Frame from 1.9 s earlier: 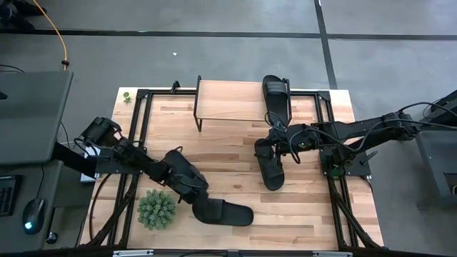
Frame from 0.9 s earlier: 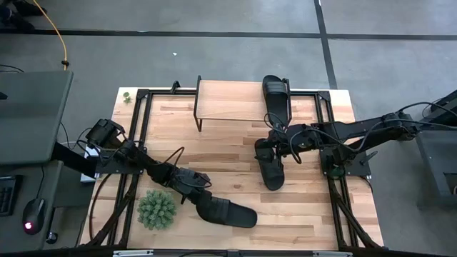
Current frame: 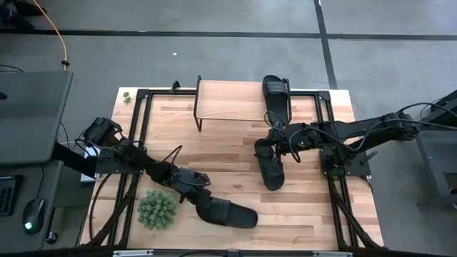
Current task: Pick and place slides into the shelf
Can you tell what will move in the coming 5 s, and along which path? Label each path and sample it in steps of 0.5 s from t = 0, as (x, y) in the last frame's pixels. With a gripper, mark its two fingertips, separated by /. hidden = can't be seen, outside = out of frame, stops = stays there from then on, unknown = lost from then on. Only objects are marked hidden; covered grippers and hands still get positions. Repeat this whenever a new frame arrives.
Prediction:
black slide sandal: (227, 213) (231, 203) (231, 188) (235, 168) (236, 159) (235, 156) (235, 156) (235, 155) (238, 148) (245, 139) (252, 127)
robot's left gripper: (215, 209)/(215, 209) (217, 198)/(217, 198) (212, 181)/(212, 181) (215, 165)/(215, 165) (216, 150)/(216, 150) (217, 149)/(217, 149) (217, 149)/(217, 149) (217, 149)/(217, 149) (218, 147)/(218, 147) (218, 142)/(217, 143) (212, 116)/(210, 117)
robot's right gripper: (254, 156)/(255, 146) (252, 154)/(252, 144) (251, 146)/(251, 134) (247, 142)/(247, 130) (239, 150)/(237, 135) (234, 153)/(231, 138) (227, 147)/(226, 133) (227, 140)/(226, 137) (227, 135)/(227, 135) (231, 131)/(231, 131) (245, 108)/(245, 108)

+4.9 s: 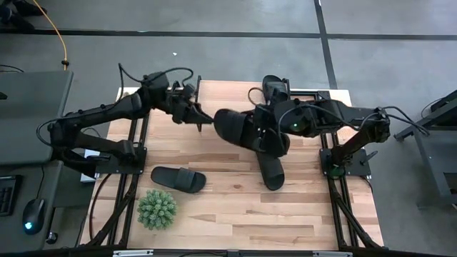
black slide sandal: (251, 132) (255, 109) (258, 90) (246, 97) (260, 89) (274, 83) (282, 78) (276, 83) (270, 88) (263, 89) (254, 94)
robot's left gripper: (214, 121)/(212, 122) (206, 102)/(204, 104) (205, 102)/(203, 104) (204, 105)/(201, 108) (205, 105)/(202, 109) (205, 107)/(202, 110) (204, 109)/(201, 113) (204, 109)/(201, 113) (205, 106)/(203, 109) stops
robot's right gripper: (242, 115)/(242, 115) (256, 86)/(256, 86) (266, 74)/(266, 74) (256, 82)/(256, 82) (268, 75)/(268, 75) (280, 67)/(280, 67) (292, 55)/(292, 55) (304, 65)/(304, 65) (279, 73)/(279, 73) (270, 75)/(270, 75) (263, 82)/(263, 82)

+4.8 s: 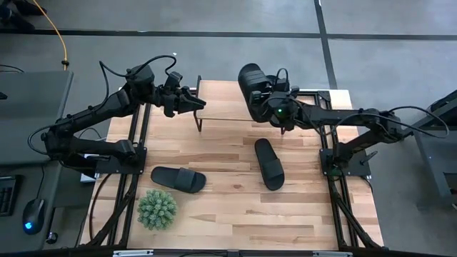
black slide sandal: (256, 93) (252, 95) (253, 100) (256, 97) (253, 100) (255, 103) (256, 101) (256, 98) (257, 99) stops
robot's right gripper: (265, 80)/(265, 80) (262, 83)/(262, 83) (263, 89)/(263, 89) (266, 86)/(266, 86) (260, 89)/(260, 89) (263, 91)/(263, 91) (266, 88)/(266, 88) (264, 86)/(264, 86) (265, 87)/(265, 87) (265, 89)/(267, 88) (264, 87)/(271, 86)

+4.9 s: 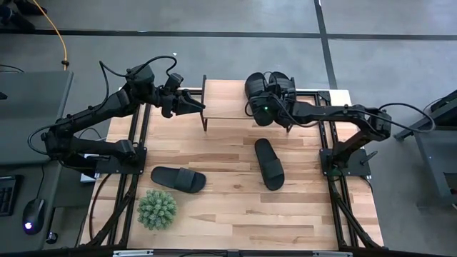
robot's right gripper: (264, 88)/(270, 87) (262, 88)/(269, 86) (260, 94)/(267, 92) (266, 92)/(273, 91) (252, 86)/(256, 83) (247, 90)/(250, 86) (243, 90)/(247, 85) (238, 90)/(241, 84) (243, 97)/(246, 92) (250, 92)/(253, 86) (244, 99)/(246, 93)

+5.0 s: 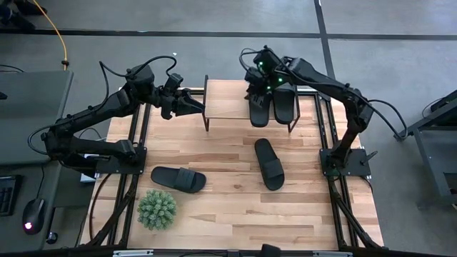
robot's right gripper: (244, 99)/(246, 93) (243, 112)/(244, 106) (244, 114)/(245, 108) (252, 115)/(253, 108) (263, 117)/(264, 111) (262, 115)/(264, 108) (245, 107)/(247, 101) (242, 107)/(244, 101) (249, 104)/(251, 97) (239, 108)/(241, 102) (225, 123)/(227, 117)

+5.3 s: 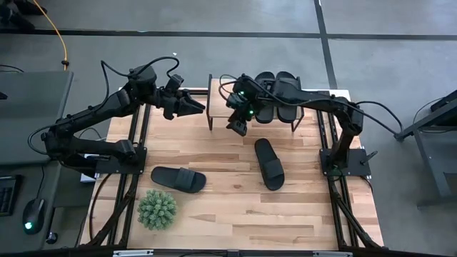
robot's left gripper: (205, 109)/(203, 111) (205, 106)/(204, 109) (206, 99)/(206, 101) stops
robot's right gripper: (226, 128)/(227, 123) (244, 136)/(245, 128) (259, 149)/(260, 141) (259, 154)/(262, 145) (268, 171)/(272, 163) (269, 181)/(274, 174) (273, 177)/(278, 171) (273, 181)/(277, 175) (273, 181)/(277, 175) (271, 174)/(274, 167) (266, 171)/(269, 165)

